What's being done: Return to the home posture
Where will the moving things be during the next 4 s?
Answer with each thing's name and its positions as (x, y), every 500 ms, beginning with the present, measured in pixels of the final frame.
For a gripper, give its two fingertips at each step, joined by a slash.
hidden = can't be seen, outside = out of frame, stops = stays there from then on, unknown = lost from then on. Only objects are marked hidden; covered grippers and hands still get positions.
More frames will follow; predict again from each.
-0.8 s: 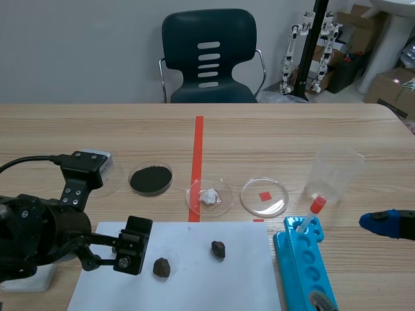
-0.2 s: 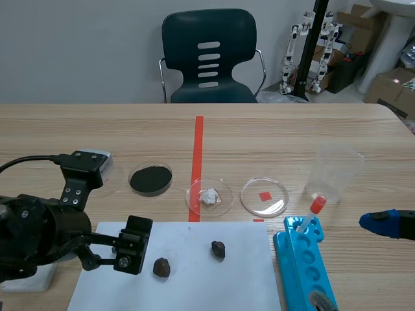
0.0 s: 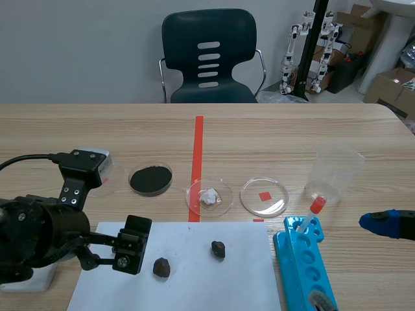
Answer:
robot's left gripper: (81, 226)/(138, 236) (72, 204)/(129, 229) (46, 182)/(118, 222) (39, 179)/(116, 231) stops

